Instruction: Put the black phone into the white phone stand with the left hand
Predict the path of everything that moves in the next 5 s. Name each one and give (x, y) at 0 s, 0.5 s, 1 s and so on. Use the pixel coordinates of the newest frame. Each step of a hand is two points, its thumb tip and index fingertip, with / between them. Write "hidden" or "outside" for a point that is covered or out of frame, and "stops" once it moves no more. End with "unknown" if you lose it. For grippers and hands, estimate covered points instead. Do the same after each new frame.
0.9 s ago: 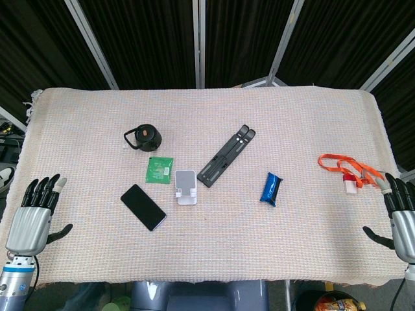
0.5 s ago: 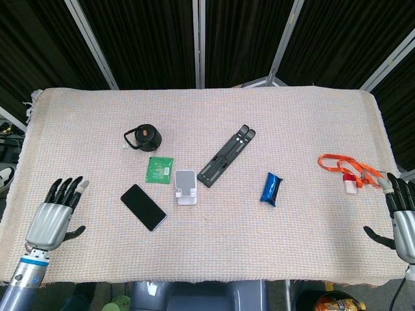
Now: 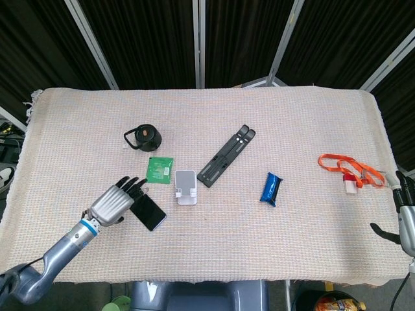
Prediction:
black phone: (143, 207) (143, 207) (143, 207) (143, 208) (143, 208) (137, 192) (151, 168) (175, 166) (182, 167) (183, 168) (186, 172)
left robot hand: (123, 219)/(148, 189) (138, 220)/(162, 198) (137, 221)/(161, 199) (136, 221)/(160, 200) (135, 221)/(158, 200) (131, 206)/(155, 189) (140, 181)/(164, 165) (162, 176)/(185, 162) (168, 174)/(189, 165) (170, 172)/(190, 166) (172, 177)/(193, 171)
right robot hand: (371, 224)/(387, 174) (373, 224)/(390, 175) (374, 224)/(391, 175) (374, 224)/(391, 176) (373, 225)/(390, 176) (372, 225)/(390, 176) (378, 224)/(398, 175) (383, 224)/(405, 176) (383, 224)/(403, 175) (384, 224)/(404, 175) (385, 224)/(407, 176)

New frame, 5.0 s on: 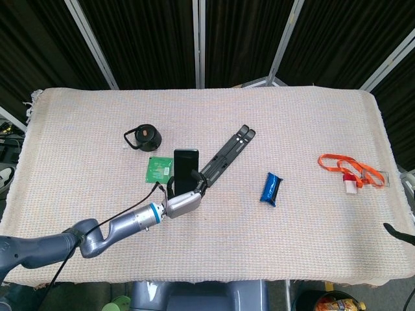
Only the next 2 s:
left robot hand: (172, 177)/(193, 171) (172, 179)/(195, 172) (168, 185)/(203, 166) (140, 196)/(165, 162) (101, 206)/(101, 161)
right robot hand: (385, 224)/(407, 176) (385, 224)/(407, 176) (384, 225)/(406, 176) (380, 225)/(402, 176) (376, 226)/(397, 177)

